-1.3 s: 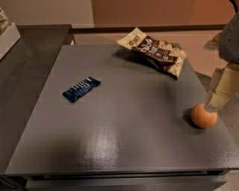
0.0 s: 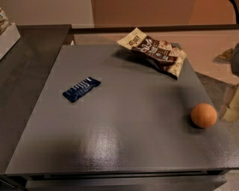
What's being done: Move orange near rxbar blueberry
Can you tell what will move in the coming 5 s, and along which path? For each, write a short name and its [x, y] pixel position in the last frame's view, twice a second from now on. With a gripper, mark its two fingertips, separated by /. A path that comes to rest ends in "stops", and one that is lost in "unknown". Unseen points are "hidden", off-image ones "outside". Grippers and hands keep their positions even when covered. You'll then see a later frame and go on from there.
orange: [204, 116] [204, 116] [204, 116] [204, 116] [204, 116] [204, 114] [190, 108] [170, 100] [148, 91] [133, 86] [122, 83]
robot gripper: [223, 123]/[215, 60] [218, 130]/[209, 69] [213, 137]/[202, 79] [208, 140]/[195, 89] [201, 129]/[194, 103] [200, 126]/[194, 102] [186, 119]/[181, 96] [166, 111]/[161, 89] [144, 101]/[140, 80] [129, 95]/[126, 75] [119, 91]/[117, 73]

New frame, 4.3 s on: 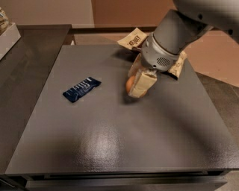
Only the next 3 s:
orange: [136, 87] [126, 84] [119, 82] [114, 82] [111, 83] [108, 83] [106, 81]
robot gripper: [132, 96]/[129, 76] [122, 93]/[120, 74] [115, 91]/[113, 73] [110, 90]/[108, 73] [107, 90]/[105, 73] [106, 93]/[104, 70] [108, 99]/[106, 60]

